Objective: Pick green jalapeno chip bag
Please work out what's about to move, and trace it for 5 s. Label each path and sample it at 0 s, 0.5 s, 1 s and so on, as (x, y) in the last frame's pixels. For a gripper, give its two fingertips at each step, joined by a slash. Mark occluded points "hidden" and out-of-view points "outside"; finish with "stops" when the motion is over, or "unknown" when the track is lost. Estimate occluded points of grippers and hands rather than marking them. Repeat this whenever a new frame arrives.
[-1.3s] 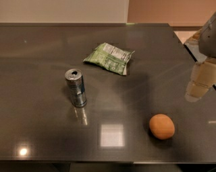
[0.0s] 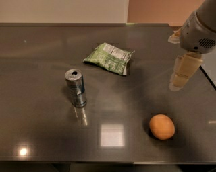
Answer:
green jalapeno chip bag: (110, 59) (110, 59) (110, 59) (110, 59) (110, 59) (110, 59) (110, 59) (110, 59) (110, 59) (106, 61) (105, 63)
robot gripper: (174, 88)/(170, 40) (162, 82)/(159, 38) (151, 75)/(148, 36) (141, 70)/(141, 35) (132, 67)/(133, 34) (126, 66)/(128, 36) (120, 66)/(123, 38) (116, 66)/(119, 41) (113, 64)/(116, 45) (111, 60)/(112, 51) (111, 57)/(111, 55)

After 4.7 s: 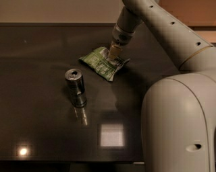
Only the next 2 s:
green jalapeno chip bag: (104, 63) (106, 63) (109, 58) (114, 50) (119, 39)
robot gripper: (110, 59)/(111, 54) (111, 56)/(111, 54) (113, 49)/(112, 47) (117, 39)/(116, 37) (124, 27)/(122, 24)

